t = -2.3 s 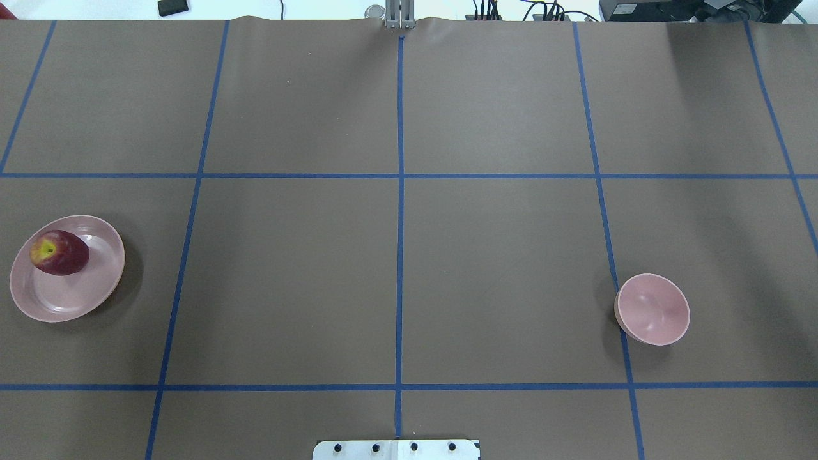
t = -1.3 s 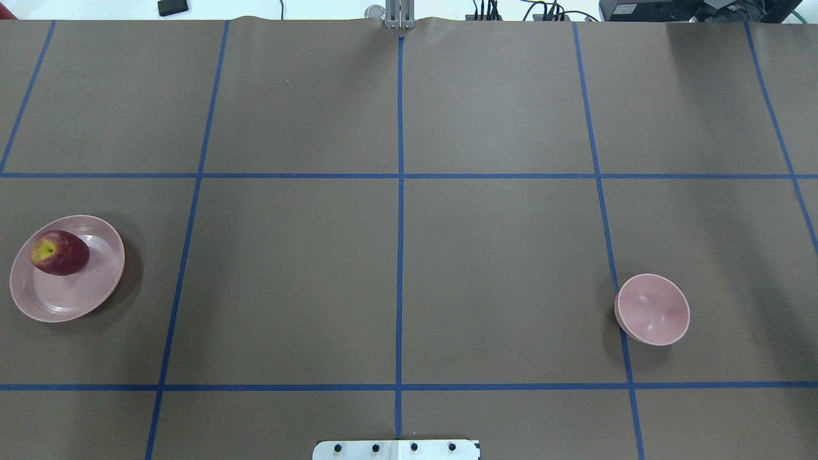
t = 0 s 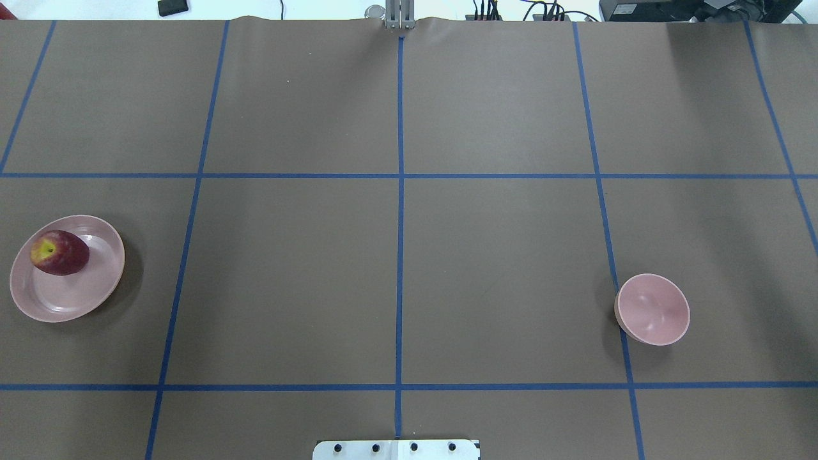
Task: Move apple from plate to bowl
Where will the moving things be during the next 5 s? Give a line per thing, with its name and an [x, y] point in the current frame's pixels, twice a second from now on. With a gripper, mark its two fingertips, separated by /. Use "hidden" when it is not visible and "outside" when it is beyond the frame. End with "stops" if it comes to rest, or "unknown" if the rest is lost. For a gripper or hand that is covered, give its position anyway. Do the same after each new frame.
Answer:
small pink bowl: [652, 309] [652, 309] [652, 309] [652, 309] [652, 309] [652, 309] [651, 308] [647, 304] [607, 275] [497, 201] [412, 161]
robot's right gripper: outside outside [788, 208]/outside [720, 261]/[761, 254] [691, 292]/[732, 283] [675, 305]/[713, 296] [666, 312]/[697, 305] [673, 310]/[675, 310] [644, 286]/[645, 286] [521, 208]/[523, 209] [429, 169]/[431, 169]

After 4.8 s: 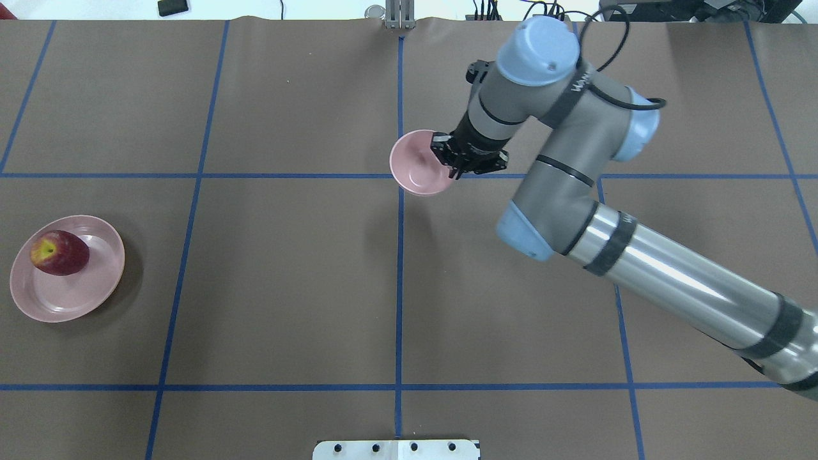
small pink bowl: [423, 162] [393, 158] [395, 161] stops
red apple: [59, 253] [59, 253] [59, 253] [59, 253] [59, 253] [59, 253] [59, 253] [58, 253] [73, 247] [117, 231] [161, 214]
robot's left gripper: outside outside outside outside outside outside/[37, 247] [10, 249]/[58, 256] [29, 244]/[76, 251] [31, 245]/[78, 252] [38, 247]/[80, 253] [89, 237]/[128, 236]
robot's right gripper: [455, 176]/[457, 177] [417, 168]/[419, 169] [422, 172]/[425, 172] [413, 168]/[439, 175] [474, 153]/[520, 168] [560, 151]/[606, 165] [657, 165]/[703, 168] [692, 179]/[737, 175] stops

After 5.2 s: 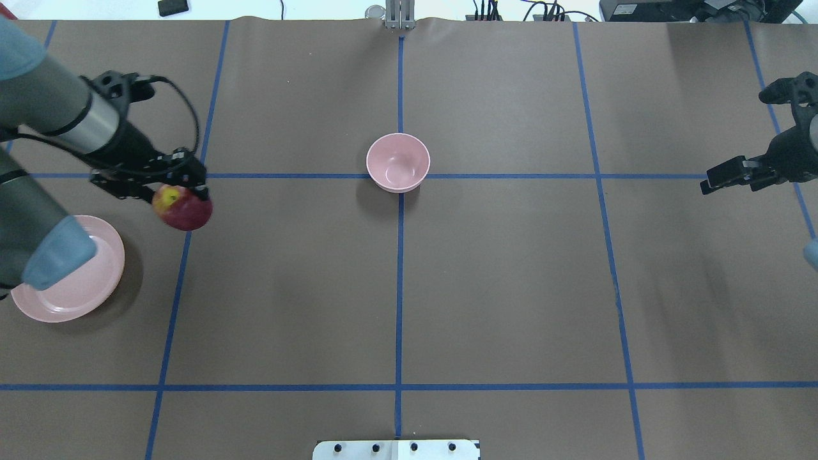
red apple: [183, 206] [300, 182] [385, 163] [393, 158] [401, 153] [399, 154] [398, 159] stops
robot's left gripper: [156, 209]/[197, 204] [307, 181]/[349, 170] [372, 169]/[410, 157] [381, 161]/[419, 150] [381, 160]/[417, 149] [373, 162]/[412, 152] [360, 167]/[405, 154] [307, 170]/[356, 158] [106, 182]/[162, 190] outside outside
robot's right gripper: [702, 188]/[748, 184] [707, 195]/[752, 191] [718, 192]/[760, 193] [731, 186]/[773, 187] [739, 186]/[783, 186] [738, 189]/[784, 187] [740, 191]/[787, 189] [751, 195]/[799, 194] [788, 203]/outside [814, 202]/outside outside

